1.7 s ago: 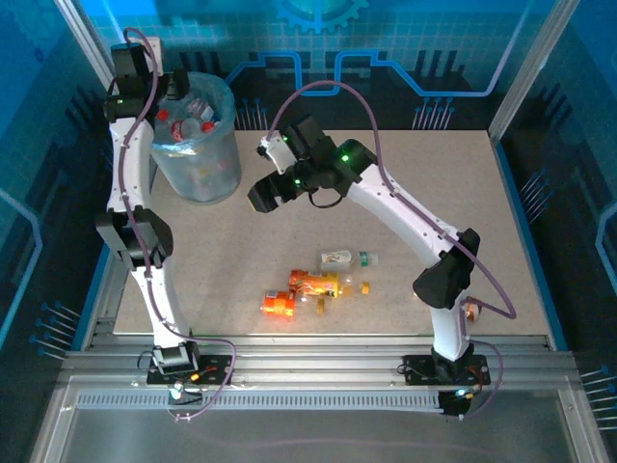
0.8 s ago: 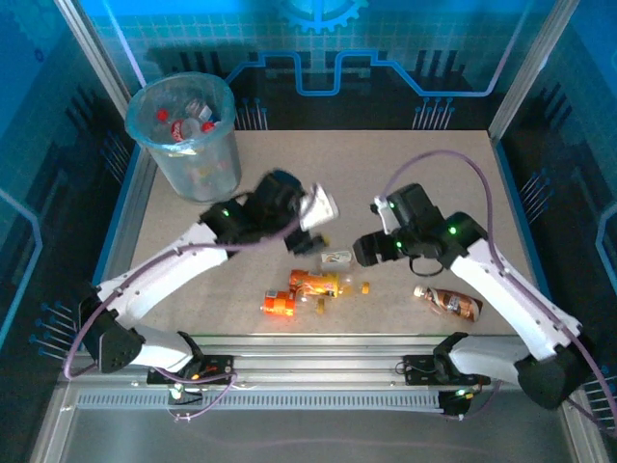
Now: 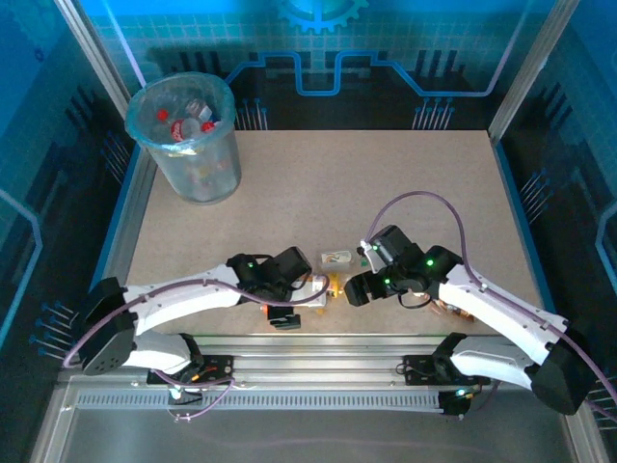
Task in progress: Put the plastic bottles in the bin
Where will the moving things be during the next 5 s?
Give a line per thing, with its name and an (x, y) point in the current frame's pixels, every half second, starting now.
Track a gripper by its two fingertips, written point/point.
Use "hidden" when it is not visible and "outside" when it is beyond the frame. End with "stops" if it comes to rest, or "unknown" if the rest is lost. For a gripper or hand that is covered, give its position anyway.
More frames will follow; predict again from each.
short bottle with orange label: (291, 304) (291, 304) (281, 277) (233, 180) (186, 103) (179, 104) (174, 104) stops
robot's left gripper: (296, 292)/(297, 320) (289, 294)/(290, 316) (286, 282)/(288, 301) (233, 171)/(251, 183) (167, 91)/(188, 93) (147, 76)/(176, 78) (148, 77)/(177, 79) (157, 89)/(183, 89) (233, 116)/(261, 138) (332, 268)/(329, 299) (320, 273)/(319, 299)
robot's right gripper: (350, 294)/(375, 284) (347, 291)/(372, 281) (339, 270)/(364, 258) (302, 203)/(328, 189) (209, 141)/(234, 126) (196, 154)/(219, 144) (196, 155)/(219, 144) (203, 157)/(227, 144) (283, 206)/(306, 185) (375, 233)/(404, 223) (385, 241)/(414, 232)

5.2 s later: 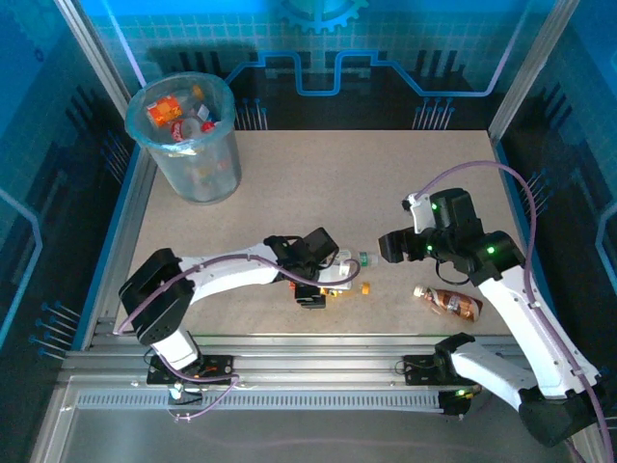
tall bottle with yellow-orange label: (327, 284) (326, 291) (306, 227) (178, 78) (161, 88) (166, 99) (167, 109) (171, 112) (171, 114) (168, 110) (168, 108)
robot's left gripper: (322, 275)/(321, 301) (322, 281)/(321, 301) (302, 219)/(309, 237) (173, 83)/(191, 85) (153, 90)/(170, 89) (146, 96)/(180, 98) (134, 66)/(161, 64) (163, 96)/(179, 96) (161, 99)/(182, 98) (147, 89)/(177, 84) (215, 84)/(248, 97)
robot's right gripper: (384, 242)/(412, 233) (382, 243)/(410, 235) (379, 238)/(405, 231) (267, 190)/(289, 175) (220, 179)/(240, 164) (222, 183)/(242, 168) (222, 185)/(242, 170) (223, 190)/(242, 176) (223, 192)/(243, 179) (231, 190)/(253, 176) (310, 179)/(339, 169)

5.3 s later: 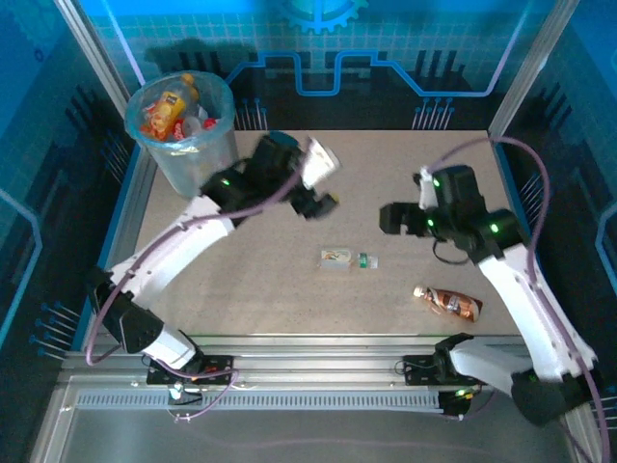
clear bottle with green neck band: (347, 259) (347, 259) (347, 257) (320, 169) (246, 84) (204, 70) (202, 88) (200, 93) stops
robot's left gripper: (314, 167)/(334, 196) (342, 246)/(348, 275) (335, 253)/(339, 270) (324, 194)/(334, 208) (227, 77)/(247, 81) (188, 85)/(208, 84) (183, 86)/(210, 84) (186, 88)/(209, 85) (206, 62)/(235, 63) (352, 177)/(370, 203) (407, 255)/(410, 281)
robot's right gripper: (384, 216)/(417, 217) (401, 245)/(432, 247) (399, 244)/(430, 246) (370, 235)/(397, 237) (285, 177)/(313, 173) (262, 180)/(290, 174) (260, 184)/(288, 178) (261, 189)/(288, 182) (318, 166)/(349, 163) (428, 220)/(469, 231) (463, 255)/(501, 279)

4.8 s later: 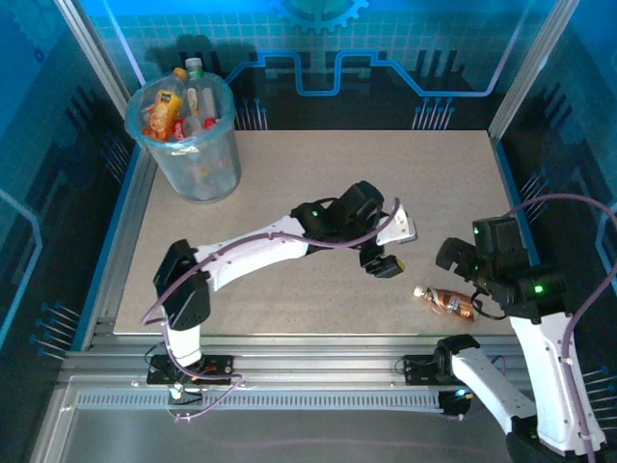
brown coffee bottle: (449, 303) (456, 304) (461, 306) (458, 303) (450, 295) (423, 256) (318, 94) (254, 99) (203, 104) stops
robot's left gripper: (396, 237)/(402, 266) (412, 285)/(413, 306) (425, 287)/(424, 309) (435, 284)/(432, 308) (437, 292)/(436, 304) (404, 256)/(406, 265) (295, 122)/(305, 127) (190, 107)/(201, 108) (166, 110)/(192, 111) (185, 86)/(204, 87) (188, 96)/(210, 97)
robot's right gripper: (450, 253)/(490, 272) (469, 258)/(505, 284) (464, 260)/(499, 286) (467, 261)/(503, 286) (468, 260)/(504, 285) (468, 216)/(498, 240) (398, 162)/(432, 173) (366, 171)/(405, 176) (366, 174)/(406, 179) (363, 179)/(403, 184) (363, 180)/(403, 184)

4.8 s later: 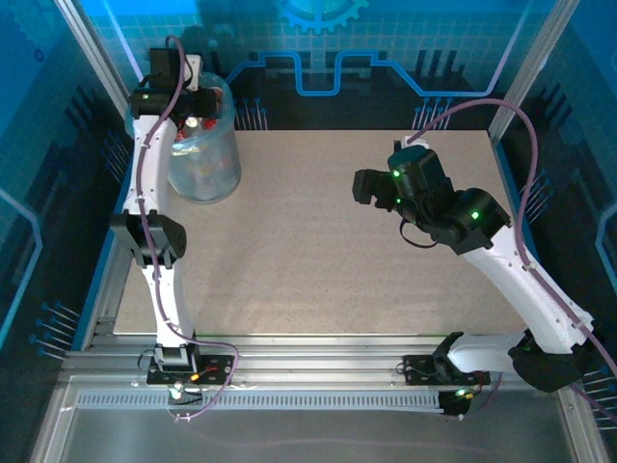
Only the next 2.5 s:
robot's left gripper: (193, 101)/(209, 102) (164, 84)/(192, 83) (182, 208)/(207, 204) (197, 226)/(222, 223) (199, 217)/(230, 216) (201, 215)/(232, 215)
robot's right gripper: (364, 179)/(404, 184) (371, 173)/(415, 175) (425, 218)/(463, 223) (397, 233)/(429, 227) (402, 215)/(435, 212) (403, 215)/(436, 213)

